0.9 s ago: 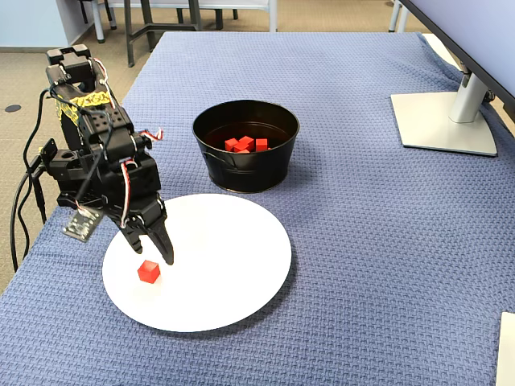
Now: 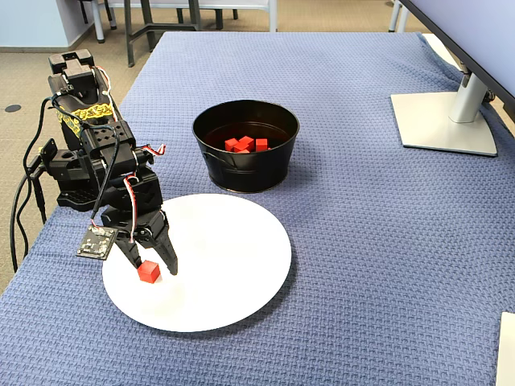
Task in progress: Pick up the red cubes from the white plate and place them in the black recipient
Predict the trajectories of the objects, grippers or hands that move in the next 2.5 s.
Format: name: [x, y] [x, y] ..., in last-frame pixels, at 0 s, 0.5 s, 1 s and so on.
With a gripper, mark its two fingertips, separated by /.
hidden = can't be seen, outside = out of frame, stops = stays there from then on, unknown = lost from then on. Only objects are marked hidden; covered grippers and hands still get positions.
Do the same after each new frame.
small red cube: [149, 272] [162, 248] [199, 178] [254, 144] hidden hidden
gripper: [146, 274]/[166, 278] [147, 274]/[150, 275] [204, 182]/[206, 181] [224, 113]/[235, 107] [188, 158]/[201, 155] [169, 185]/[179, 182]

